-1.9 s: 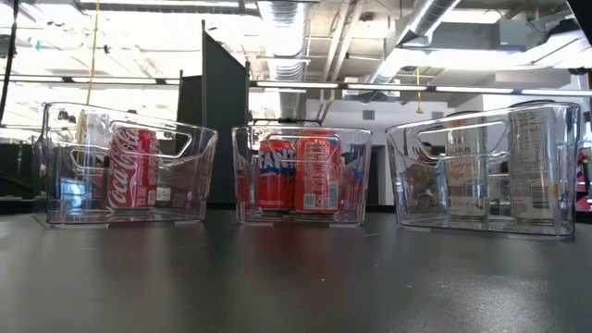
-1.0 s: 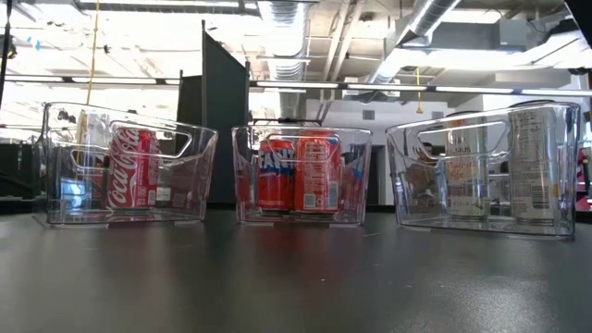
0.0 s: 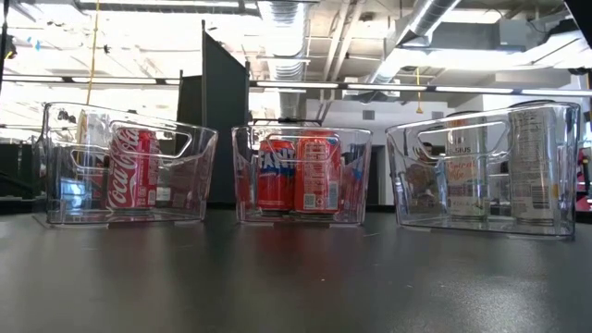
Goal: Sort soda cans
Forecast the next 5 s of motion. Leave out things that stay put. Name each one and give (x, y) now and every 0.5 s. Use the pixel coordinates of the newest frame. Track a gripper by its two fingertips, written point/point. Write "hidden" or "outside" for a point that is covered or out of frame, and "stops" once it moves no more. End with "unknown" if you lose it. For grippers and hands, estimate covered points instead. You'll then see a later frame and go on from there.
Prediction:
white slim can with yellow band: hidden hidden hidden hidden hidden hidden (46, 37) (165, 41) (259, 33) (342, 9) (374, 57)
left gripper: outside outside outside outside outside outside (6, 7)/(70, 9) (145, 25)/(174, 20) (248, 22)/(247, 24) (328, 4)/(318, 5) (369, 54)/(361, 52)

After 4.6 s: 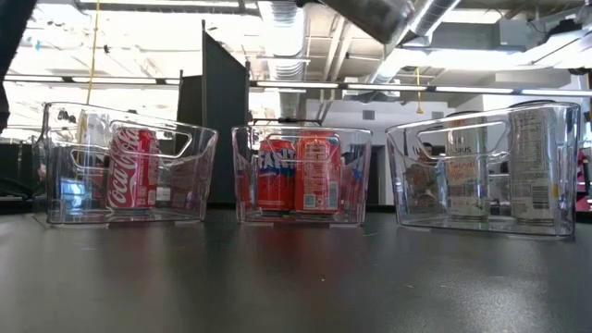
white slim can with yellow band: (359, 4) (379, 61) (401, 80) (409, 105) (407, 103) (382, 68) (353, 18) (359, 1) (372, 0) hidden hidden
left gripper: (344, 0)/(333, 0) (373, 59)/(366, 55) (391, 85)/(390, 73) (398, 113)/(405, 98) (392, 110)/(403, 95) (363, 71)/(378, 58) (329, 21)/(350, 9) outside outside outside outside

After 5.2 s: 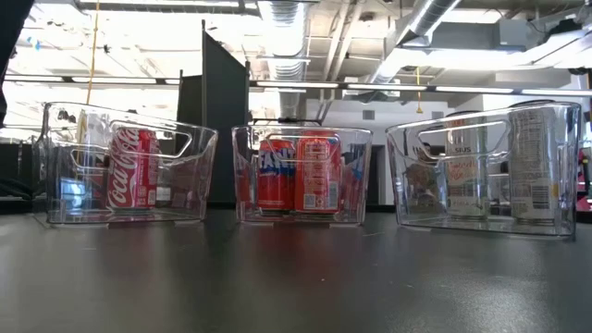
white slim can with yellow band: hidden hidden (453, 2) (458, 34) (458, 81) (457, 93) (455, 95) (454, 95) (452, 96) (449, 97) (447, 98)
left gripper: outside outside outside outside outside (354, 21)/(339, 26) (366, 27)/(351, 32) (386, 41)/(370, 44) (398, 47)/(382, 50) (404, 46)/(389, 51) (410, 45)/(397, 53)
right gripper: outside outside (393, 11)/(444, 9) (410, 57)/(459, 51) (418, 104)/(467, 94) (418, 115)/(467, 104) (417, 117)/(466, 105) stops

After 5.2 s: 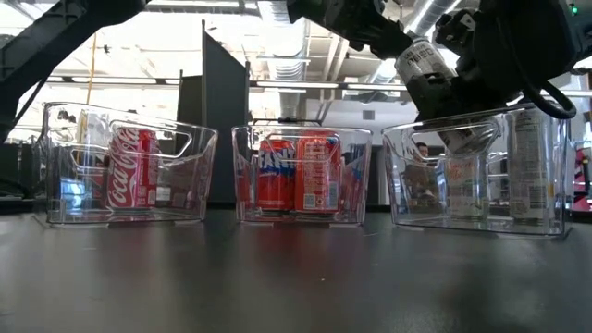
white slim can with yellow band: (446, 99) (446, 99) (445, 99) (444, 99) (444, 99) (444, 99) (440, 103) (434, 116) (434, 123) (435, 137) (436, 151)
left gripper: (413, 44)/(400, 54) (411, 44)/(398, 53) (409, 46)/(400, 52) (408, 51)/(407, 49) (415, 69)/(419, 60) (421, 72)/(424, 63) (418, 76)/(424, 66) (412, 92)/(426, 78) (416, 102)/(427, 88) (417, 116)/(429, 103) (418, 131)/(431, 117)
right gripper: (415, 121)/(461, 107) (414, 121)/(461, 107) (414, 121)/(460, 107) (414, 121)/(460, 107) (413, 121)/(460, 107) (412, 122)/(460, 107) (408, 121)/(458, 107) (410, 106)/(447, 96) (424, 77)/(445, 70) (430, 77)/(450, 69) (436, 76)/(454, 68)

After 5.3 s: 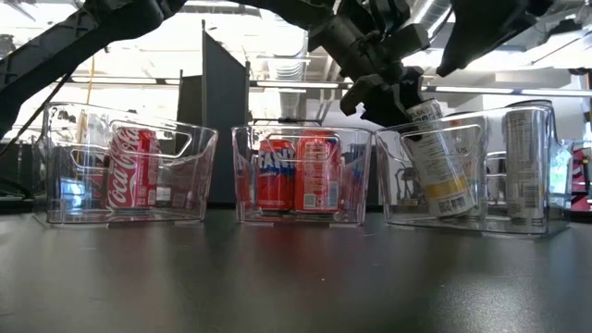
white slim can with yellow band: (437, 159) (437, 159) (437, 159) (438, 160) (441, 161) (446, 161) (450, 161) (456, 160) (462, 159) (466, 160) (467, 160)
left gripper: (418, 140)/(433, 126) (418, 140)/(433, 126) (418, 140)/(433, 126) (419, 141)/(434, 127) (420, 142)/(435, 129) (414, 140)/(432, 129) (408, 138)/(430, 129) (406, 137)/(427, 129) (404, 136)/(426, 129) (401, 137)/(420, 127) (392, 127)/(408, 116)
right gripper: (439, 75)/(457, 68) (430, 79)/(446, 73) (426, 94)/(441, 88) (425, 100)/(440, 93) (426, 103)/(440, 95) (432, 104)/(445, 96) (438, 104)/(450, 98) (437, 104)/(449, 97) (434, 101)/(446, 94) (432, 89)/(445, 82) (428, 68)/(441, 62)

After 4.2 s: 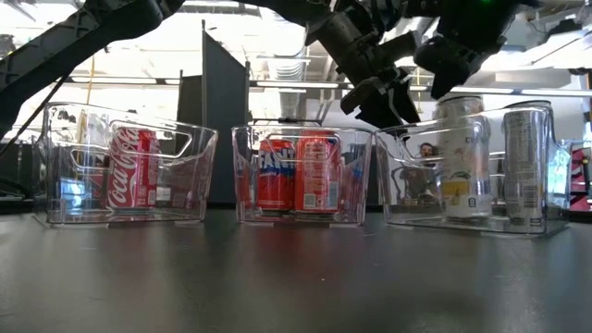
left gripper: (404, 136)/(426, 129) (398, 138)/(417, 126) (384, 103)/(398, 98) (347, 52)/(355, 51) outside outside (191, 46)/(201, 41) (207, 38)/(216, 29) (117, 45)/(120, 41) outside outside
right gripper: (434, 99)/(446, 92) (431, 82)/(444, 75) (425, 53)/(438, 48) outside outside outside outside outside outside outside outside

